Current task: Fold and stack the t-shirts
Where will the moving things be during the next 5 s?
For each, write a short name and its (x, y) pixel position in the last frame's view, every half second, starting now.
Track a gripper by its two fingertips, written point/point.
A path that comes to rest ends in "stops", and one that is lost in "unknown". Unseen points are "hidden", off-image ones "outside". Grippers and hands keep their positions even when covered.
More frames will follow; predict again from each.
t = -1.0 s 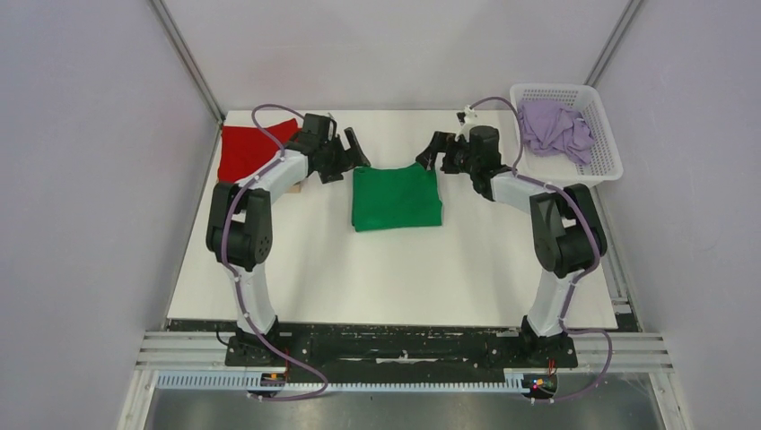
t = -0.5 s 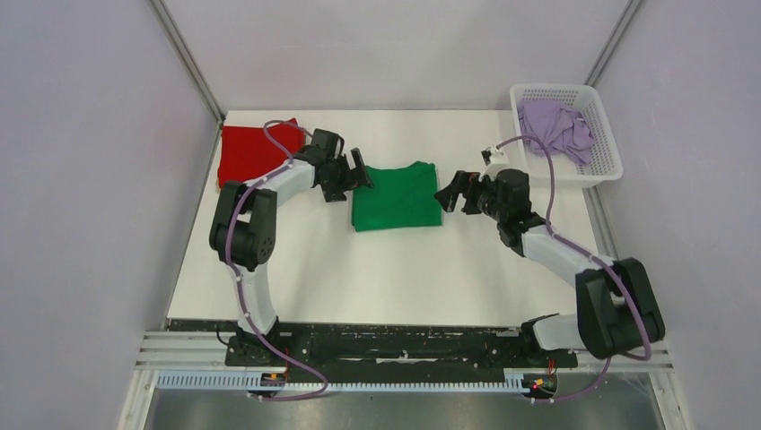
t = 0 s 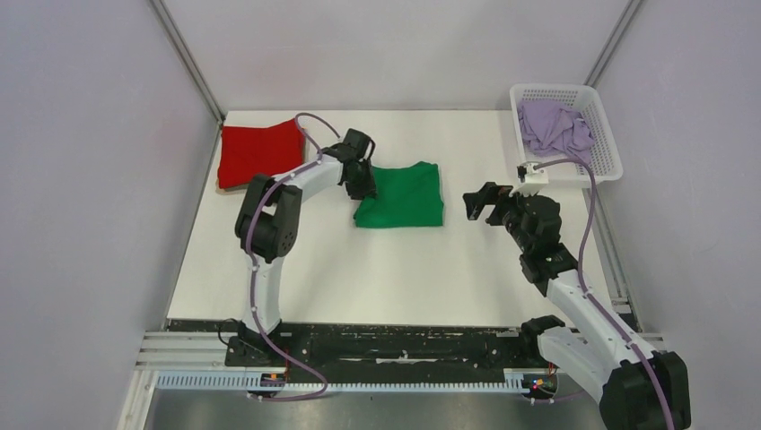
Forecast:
green t-shirt: (401, 196) (376, 188) (330, 165) (303, 142) (294, 128) (285, 134) (274, 146) (267, 146) (262, 146) stops
robot's left gripper: (369, 199)/(376, 197) (352, 187)/(352, 187) (305, 150)/(305, 150) (293, 119)/(293, 119) (288, 102)/(288, 102) (269, 111)/(269, 111) (248, 126)/(248, 126) (238, 135)/(238, 135) (211, 129)/(240, 134) (262, 126)/(293, 125) (299, 152)/(325, 142)
robot's right gripper: (465, 194)/(495, 194) (467, 198)/(499, 198) (466, 202)/(497, 201) (464, 205)/(495, 205) (463, 208)/(494, 207) (463, 208)/(494, 208) (465, 209)/(496, 210) stops

